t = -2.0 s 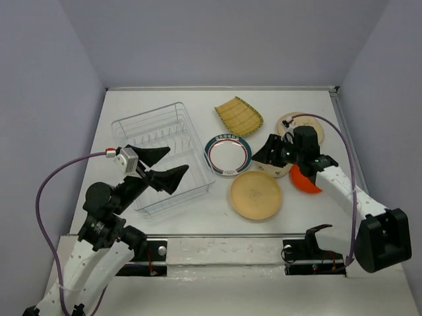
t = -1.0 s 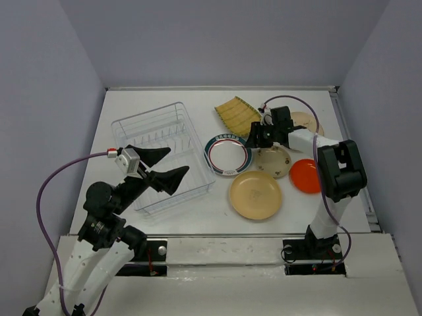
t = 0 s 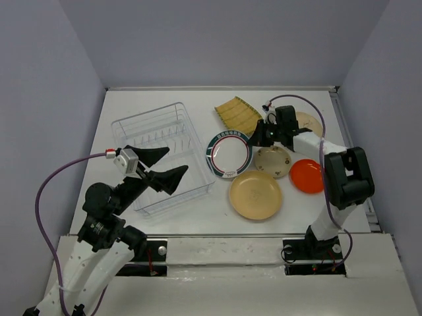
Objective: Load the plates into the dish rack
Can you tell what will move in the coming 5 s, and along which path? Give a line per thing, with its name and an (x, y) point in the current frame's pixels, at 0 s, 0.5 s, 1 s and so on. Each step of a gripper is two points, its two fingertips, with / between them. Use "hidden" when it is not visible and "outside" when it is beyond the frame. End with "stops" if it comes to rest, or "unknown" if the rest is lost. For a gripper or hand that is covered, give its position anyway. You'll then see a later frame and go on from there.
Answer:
white plate with green rim: (229, 154) (215, 138) (196, 124) (185, 117) hidden hidden (181, 126) stops
beige plate with bird design: (300, 130) (300, 130) (300, 130) (300, 130) (300, 130) (300, 130) (300, 130) (299, 130) (295, 123) (292, 96) (200, 86)
left gripper: (169, 148)/(188, 166) (143, 152)/(162, 158) (113, 157)/(131, 149) (100, 159)/(118, 145) (100, 159)/(118, 145) (101, 158)/(120, 145) (106, 155)/(126, 145) (108, 154)/(128, 145) (108, 154)/(128, 145) (107, 154)/(128, 145) (98, 157)/(117, 144)
right gripper: (247, 143)/(249, 145) (226, 130)/(229, 131) (199, 120)/(203, 120) (185, 117)/(189, 116) (177, 118)/(184, 115) (209, 110)/(221, 108) (292, 120)/(301, 127) (314, 140)/(319, 149) (308, 133)/(310, 136) (307, 104)/(310, 108) (220, 87)/(224, 93)

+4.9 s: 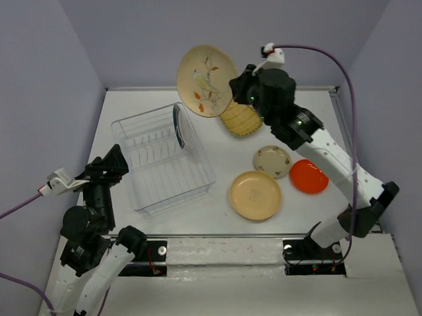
white plate with green rim: (181, 126) hidden (181, 126) (181, 126) (181, 128) (181, 127) (181, 127) (179, 125) (176, 121) stops
beige plate with bird design: (207, 81) (156, 118) (173, 103) (174, 111) (171, 125) (174, 130) (174, 130) (172, 128) (170, 125) stops
right gripper: (229, 82)/(233, 89) (158, 121)/(162, 121) (175, 107)/(180, 104) (174, 114)/(179, 111) (170, 126)/(175, 124) (182, 132)/(186, 119) (205, 146)/(202, 119) (209, 152)/(202, 130) (209, 146)/(200, 125) (235, 139)/(234, 122) (291, 154)/(302, 161)

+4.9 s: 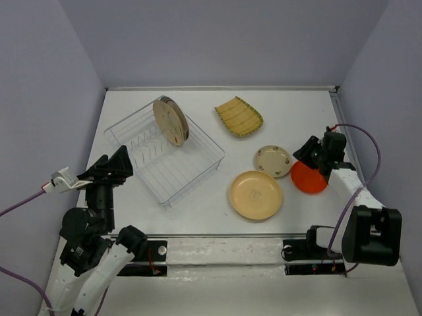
small cream floral plate: (273, 161) (273, 161) (272, 162) (268, 157) (249, 130) (199, 118) (162, 119) (163, 126) (164, 132) stops
left gripper: (105, 155)/(125, 145) (106, 155)/(125, 146) (105, 156)/(124, 147) (104, 156)/(123, 148) (104, 156)/(122, 148) (99, 158)/(117, 148) (93, 162)/(111, 149) (93, 162)/(111, 149) (93, 162)/(111, 149) (96, 160)/(115, 149) (96, 159)/(114, 152)
right gripper: (293, 155)/(305, 163) (283, 149)/(293, 154) (278, 149)/(284, 152) (279, 151)/(282, 153) (265, 126)/(268, 130) (207, 116)/(211, 118) (161, 122)/(166, 120) (163, 127)/(168, 124) (162, 131)/(171, 126) (186, 133)/(183, 114) (306, 162)/(310, 169)

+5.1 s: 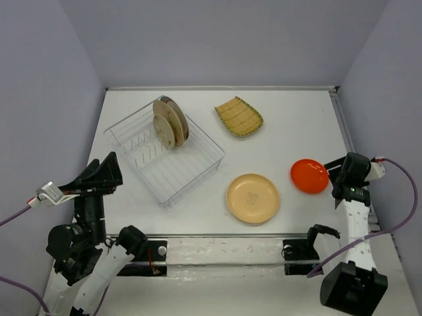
orange plate: (309, 176) (309, 176) (314, 161) (250, 121) (178, 111) (156, 124) (161, 124) (163, 126) hidden hidden (158, 136)
right gripper: (324, 166)/(330, 178) (315, 181)/(321, 196) (319, 174)/(323, 179) (265, 131)/(268, 135) (189, 116)/(192, 117) (158, 127)/(162, 125) (159, 128)/(163, 126) (161, 130)/(165, 128) (158, 134)/(162, 132) (151, 136)/(167, 126) (206, 132)/(210, 113)

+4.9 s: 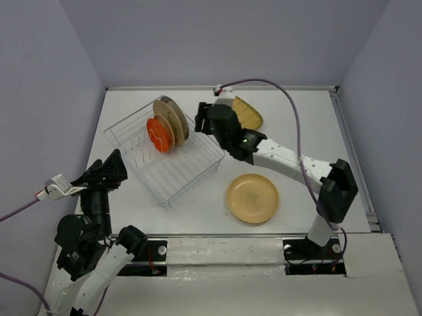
woven bamboo plate: (239, 117) (239, 117) (238, 115) (252, 81) (229, 120) (221, 157) (215, 168) (211, 162) (199, 152) (168, 135) (147, 125)
left gripper: (99, 159)/(118, 149) (106, 155)/(127, 146) (112, 153)/(134, 144) (121, 148)/(144, 143) (154, 143)/(177, 147) (183, 151)/(197, 159) (194, 158)/(199, 163) (193, 157)/(195, 160) (168, 139)/(181, 142) (124, 133)/(147, 131) (103, 141)/(127, 135)
right gripper: (196, 131)/(200, 104) (247, 138)/(254, 147) (237, 132)/(241, 136) (260, 102)/(263, 107) (251, 131)/(253, 134) (243, 159)/(245, 161) (236, 163)/(238, 166) (225, 163)/(227, 165) (209, 155)/(211, 158) (179, 137)/(182, 139) (153, 132)/(157, 131)

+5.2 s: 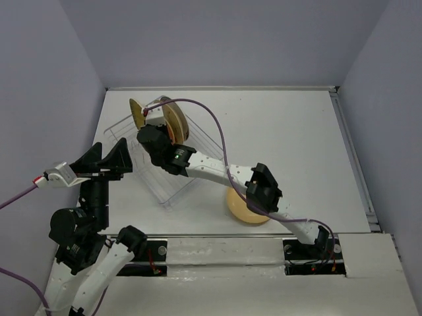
woven bamboo plate: (144, 124) (144, 123) (145, 134) (147, 131) stops
large yellow plate: (253, 199) (253, 199) (253, 199) (253, 199) (253, 199) (254, 195) (256, 172) (256, 171) (257, 157) (254, 132) (202, 152)
left gripper: (100, 142)/(125, 138) (100, 143)/(125, 138) (101, 143)/(125, 138) (105, 141)/(130, 138) (117, 138)/(142, 138) (121, 137)/(146, 138) (122, 137)/(147, 138) (122, 137)/(147, 138) (128, 137)/(152, 139) (157, 139)/(179, 143) (173, 152)/(190, 155)
right gripper: (146, 133)/(150, 132) (146, 133)/(150, 131) (146, 139)/(151, 137) (162, 140)/(177, 138) (244, 191)/(247, 198) (252, 177)/(256, 181) (258, 146)/(264, 152) (279, 168)/(287, 175) (274, 166)/(277, 169) (276, 138)/(278, 142) (226, 147)/(228, 150)

